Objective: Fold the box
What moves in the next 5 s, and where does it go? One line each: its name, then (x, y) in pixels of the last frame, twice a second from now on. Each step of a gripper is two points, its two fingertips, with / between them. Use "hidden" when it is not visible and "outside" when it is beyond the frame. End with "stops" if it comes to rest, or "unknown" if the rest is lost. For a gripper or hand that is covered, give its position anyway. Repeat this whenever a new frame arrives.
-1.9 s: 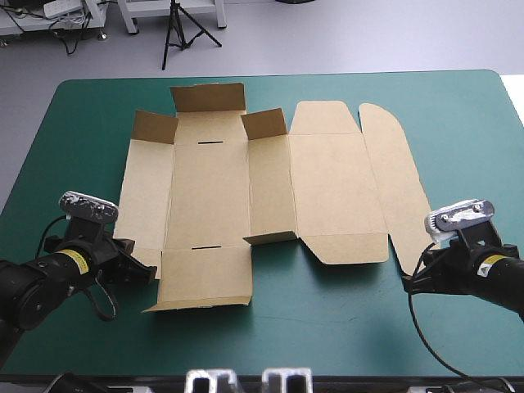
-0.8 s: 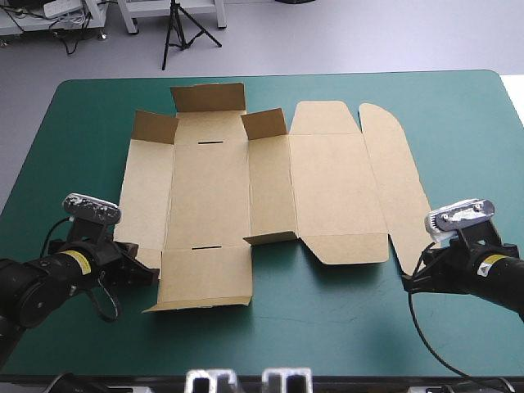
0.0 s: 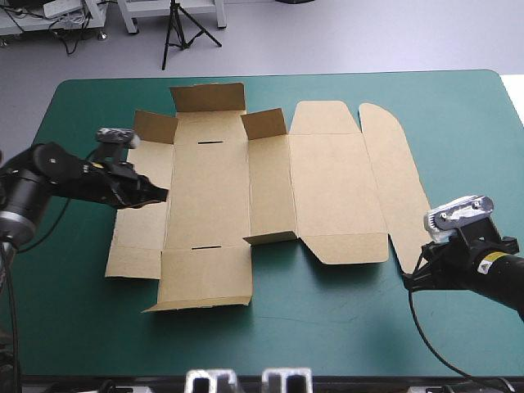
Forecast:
brown cardboard box: (264, 190) (264, 190) (264, 190) (266, 190) (269, 195) (278, 213) (286, 229) (291, 235) (283, 228) (276, 222) (274, 219)
left gripper: (165, 192)/(168, 196) (129, 196)/(132, 202) (114, 201)/(117, 207) (133, 206)/(137, 212) (153, 204)/(158, 210) (179, 175)/(183, 179) (205, 158)/(208, 160) (229, 173)/(232, 178) (225, 166)/(228, 171) (221, 158)/(223, 164) (222, 156)/(224, 162)
right gripper: (403, 278)/(423, 249) (403, 279)/(423, 249) (403, 279)/(422, 249) (402, 280)/(421, 249) (402, 275)/(422, 243) (405, 252)/(427, 215) (408, 220)/(432, 180) (407, 162)/(433, 128) (383, 133)/(402, 111) (359, 104)/(371, 95) (374, 94)/(381, 90)

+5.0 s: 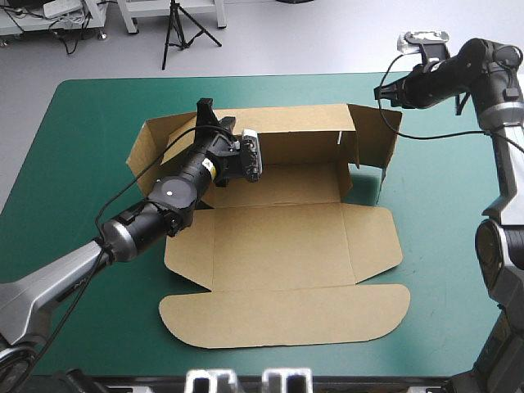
brown cardboard box: (274, 219) (272, 220) (270, 221) (271, 223) (271, 225) (279, 223) (281, 225) (285, 227) (296, 226) (307, 226) (324, 240)
left gripper: (222, 156)/(224, 162) (222, 156)/(224, 162) (223, 156)/(225, 162) (222, 160)/(225, 167) (223, 163)/(225, 169) (232, 160)/(235, 167) (236, 160)/(239, 167) (245, 156)/(245, 170) (261, 150)/(259, 178) (278, 144)/(273, 185) (208, 133)/(210, 172)
right gripper: (374, 93)/(382, 90) (362, 113)/(366, 110) (353, 149)/(357, 145) (351, 181)/(352, 162) (347, 207)/(341, 179) (334, 201)/(324, 179) (331, 192)/(332, 174) (334, 186)/(340, 172) (338, 178)/(344, 167) (341, 171)/(348, 162) (352, 170)/(358, 163)

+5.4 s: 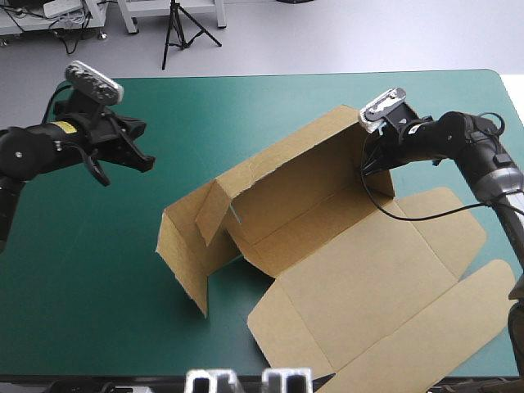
brown cardboard box: (339, 252) (339, 255) (330, 253) (323, 248) (323, 247) (320, 247) (327, 215) (334, 177) (327, 162) (323, 164) (330, 167)
left gripper: (145, 124)/(154, 161) (119, 142)/(127, 165) (104, 154)/(112, 168) (104, 154)/(112, 168) (106, 153)/(113, 166) (108, 152)/(114, 165) (110, 148)/(115, 161) (112, 139)/(118, 148) (132, 127)/(135, 132) (162, 120)/(163, 125) (189, 119)/(190, 124)
right gripper: (361, 170)/(368, 163) (354, 164)/(360, 159) (344, 156)/(352, 154) (351, 133)/(364, 137) (348, 155)/(366, 160) (339, 171)/(356, 173) (348, 140)/(362, 138) (385, 108)/(397, 103) (400, 94)/(411, 87) (390, 94)/(401, 87) (376, 96)/(388, 90)

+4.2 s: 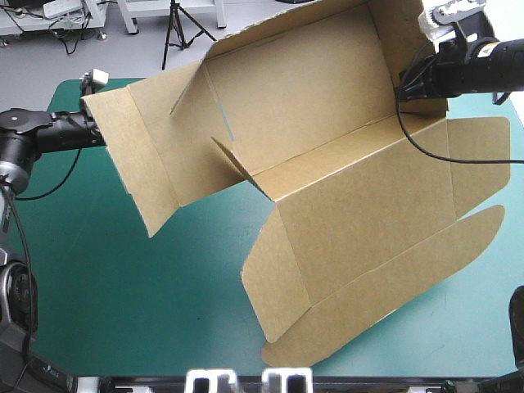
brown cardboard box: (319, 162) (326, 165) (334, 169) (340, 172) (326, 165) (304, 180) (301, 203) (297, 215) (293, 226) (291, 232) (291, 231)
left gripper: (147, 120)/(149, 125) (174, 120)/(175, 125) (201, 119)/(202, 124) (228, 118)/(228, 124) (241, 114)/(237, 126) (228, 122)/(235, 125) (221, 131)/(241, 130) (219, 142)/(236, 141) (216, 152)/(232, 152) (216, 154)/(231, 154) (220, 143)/(236, 142)
right gripper: (397, 93)/(408, 85) (384, 95)/(395, 88) (370, 97)/(382, 91) (357, 98)/(369, 94) (341, 96)/(357, 93) (327, 111)/(346, 111) (331, 130)/(349, 131) (329, 143)/(347, 144) (328, 156)/(345, 157) (325, 163)/(343, 164) (317, 159)/(342, 161)

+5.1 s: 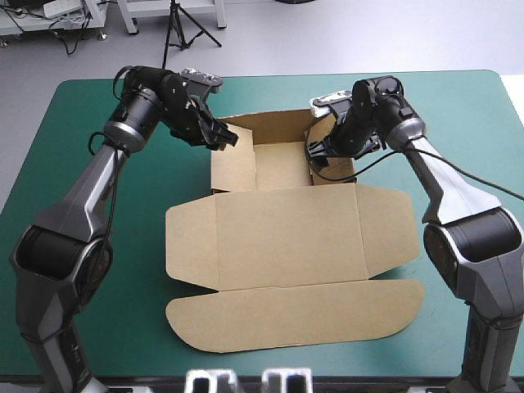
brown cardboard box: (291, 231) (291, 231) (291, 231) (298, 235) (351, 237) (437, 208) (460, 211) stops
left gripper: (221, 141)/(237, 140) (175, 175)/(194, 186) (131, 209)/(152, 232) (123, 236)/(147, 262) (122, 235)/(147, 262) (119, 234)/(144, 261) (115, 233)/(142, 260) (115, 233)/(142, 260) (127, 240)/(150, 265) (145, 251)/(163, 275) (163, 262)/(176, 284)
right gripper: (316, 159)/(342, 160) (318, 146)/(340, 150) (319, 134)/(338, 141) (319, 157)/(341, 160) (367, 151)/(383, 154) (489, 136)/(504, 141) (514, 139)/(522, 145) outside outside outside (386, 276)/(395, 249)

